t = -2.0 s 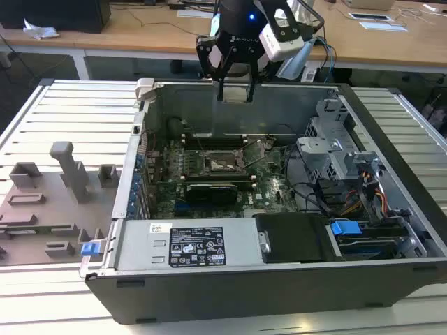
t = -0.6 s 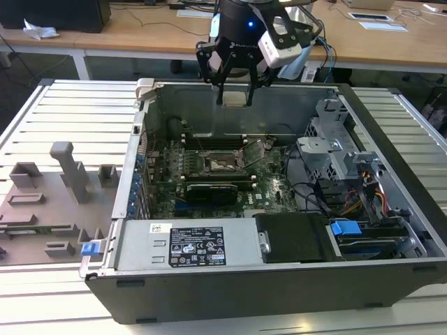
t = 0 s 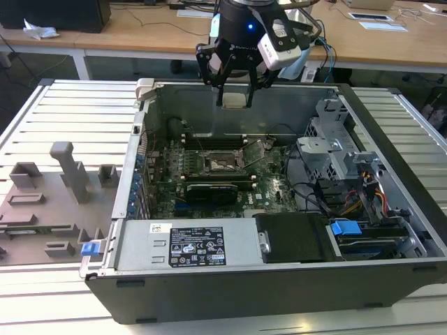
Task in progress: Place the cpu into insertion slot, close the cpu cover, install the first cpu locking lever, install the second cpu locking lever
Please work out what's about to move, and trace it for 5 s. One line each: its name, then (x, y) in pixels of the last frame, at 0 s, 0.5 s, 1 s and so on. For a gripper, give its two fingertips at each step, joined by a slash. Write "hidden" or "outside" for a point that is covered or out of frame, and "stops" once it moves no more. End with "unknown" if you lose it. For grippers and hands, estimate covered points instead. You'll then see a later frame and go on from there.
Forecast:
silver square CPU: (234, 100) (234, 103) (233, 105) (233, 108) (233, 110) (232, 113) (232, 115) (232, 117) (232, 119) stops
gripper: (245, 107)/(221, 106) (245, 109)/(221, 108) (245, 111)/(221, 111) (245, 113)/(221, 112) (244, 116)/(221, 115) (244, 119)/(220, 118) (243, 121)/(220, 120) (243, 123)/(220, 122) (243, 124)/(220, 123) stops

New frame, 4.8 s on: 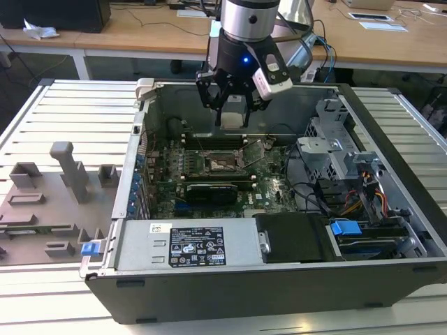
silver square CPU: (231, 121) (231, 122) (231, 124) (231, 125) (231, 127) (230, 129) (230, 131) (230, 132) (230, 133) stops
gripper: (243, 126)/(220, 126) (242, 128)/(220, 127) (242, 129)/(220, 128) (242, 131)/(220, 130) (242, 132)/(220, 132) (241, 134)/(219, 133) (241, 136)/(219, 135) (241, 137)/(219, 137) (241, 139)/(219, 138) stops

